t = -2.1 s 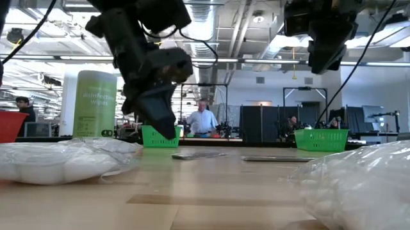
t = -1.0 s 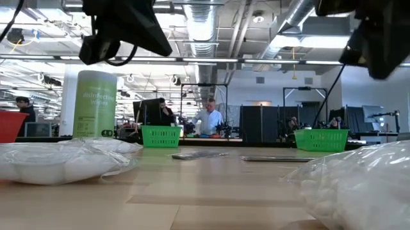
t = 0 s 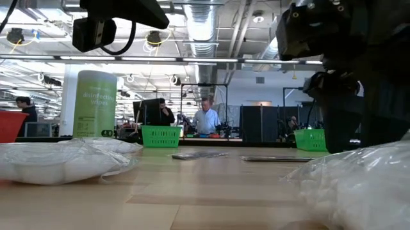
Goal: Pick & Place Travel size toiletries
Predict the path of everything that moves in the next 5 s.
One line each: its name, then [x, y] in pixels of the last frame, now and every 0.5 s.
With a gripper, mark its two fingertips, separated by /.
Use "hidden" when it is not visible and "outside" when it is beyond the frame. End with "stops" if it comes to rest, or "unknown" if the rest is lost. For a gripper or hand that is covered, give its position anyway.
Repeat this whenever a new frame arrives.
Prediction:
small clear toiletry packet: hidden hidden hidden hidden [338, 162] [339, 140] [282, 100] [260, 83] [257, 71] [262, 79] [275, 100]
robot's left gripper: [168, 25]/[168, 25] [172, 20]/[172, 20] [174, 18]/[174, 18] [176, 17]/[176, 17] [177, 16]/[177, 16] [177, 16]/[177, 16] [178, 16]/[178, 16] [177, 16]/[177, 16] outside outside outside
robot's right gripper: [363, 163]/[331, 157] [379, 188]/[338, 178] [354, 184]/[329, 177] [335, 180]/[328, 178] [335, 178]/[334, 178] [331, 155]/[331, 155] [268, 100]/[268, 100] [248, 82]/[248, 82] [251, 70]/[251, 70] [255, 73]/[255, 73] [271, 101]/[271, 101]

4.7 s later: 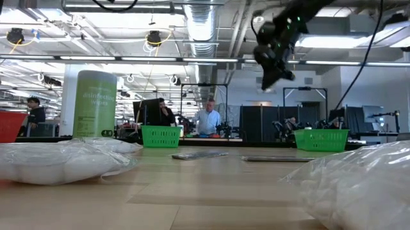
small clear toiletry packet: [266, 88] [283, 105] [310, 114] [322, 131] [323, 138] stops
clear bag of cotton balls: [58, 164] [58, 164] [58, 164] [58, 164] [58, 164] [58, 164] [58, 164] [58, 164] [58, 164] [58, 164] [70, 163]
robot's left gripper: outside outside outside outside outside outside outside [185, 7]/[185, 7] [110, 33]/[110, 33] outside [31, 163]/[31, 163]
robot's right gripper: [262, 89]/[262, 89] [279, 106]/[279, 106] [307, 113]/[307, 113] [325, 133]/[325, 133] [322, 133]/[326, 133] [299, 120]/[305, 121] [278, 84]/[281, 88] [273, 63]/[274, 71] [260, 40]/[262, 52] [231, 48]/[237, 67] [209, 73]/[220, 93]

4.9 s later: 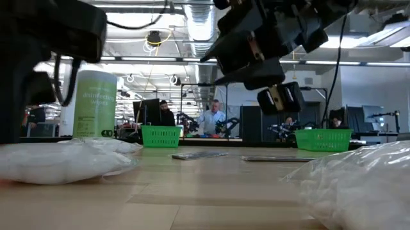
clear bag of cotton balls: [58, 164] [119, 162] [168, 160] [197, 157] [192, 148] [186, 139] [181, 132] [182, 126] [192, 105] [203, 52] [249, 36]
robot's left gripper: [12, 154]/[12, 154] [81, 187]/[81, 187] [137, 176]/[137, 176] [155, 171]/[155, 171] [159, 169]/[159, 169] [158, 169]/[158, 169] [156, 170]/[156, 170] [156, 170]/[156, 169] [156, 137]/[156, 135] [171, 72]/[172, 70] [183, 9]/[184, 5]
robot's right gripper: [205, 64]/[215, 83] [197, 82]/[214, 107] [207, 107]/[231, 136] [215, 131]/[239, 153] [191, 136]/[213, 162] [182, 119]/[199, 144] [187, 85]/[203, 117] [192, 101]/[201, 118] [206, 82]/[206, 83] [213, 38]/[213, 38] [263, 21]/[263, 21]

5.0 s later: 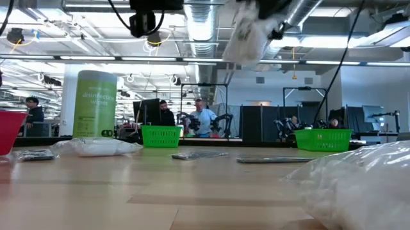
clear bag of cotton balls: [249, 36] [239, 25] [230, 14] [221, 3] [221, 5] hidden hidden hidden hidden hidden hidden
robot's left gripper: [183, 9]/[184, 5] outside outside outside outside outside outside outside outside outside outside
robot's right gripper: [263, 21]/[263, 21] outside outside outside outside outside outside outside outside outside outside

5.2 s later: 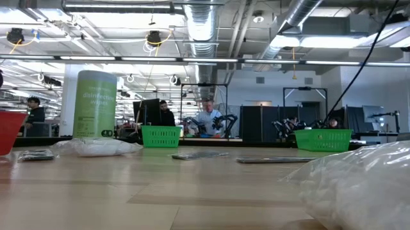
robot's left gripper: outside outside outside outside outside outside outside outside outside outside [180, 4]/[180, 4]

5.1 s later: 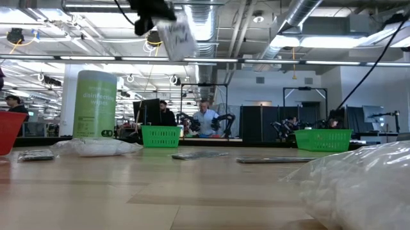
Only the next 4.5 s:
clear bag of cotton balls: [176, 36] [170, 83] [163, 104] [161, 112] [161, 120] [159, 126] stops
robot's left gripper: [176, 21]/[176, 21] [173, 81]/[173, 81] [163, 94]/[163, 94] [162, 106]/[162, 106] [162, 118]/[162, 118] [163, 118]/[163, 118] [168, 89]/[169, 91] [193, 58]/[196, 54] [212, 63]/[212, 63] [229, 67]/[229, 67]
robot's right gripper: outside outside outside outside/[244, 11] outside/[240, 19] outside/[240, 19] outside/[240, 19] [243, 1]/[244, 24] [263, 25]/[267, 47] [301, 40]/[307, 61]

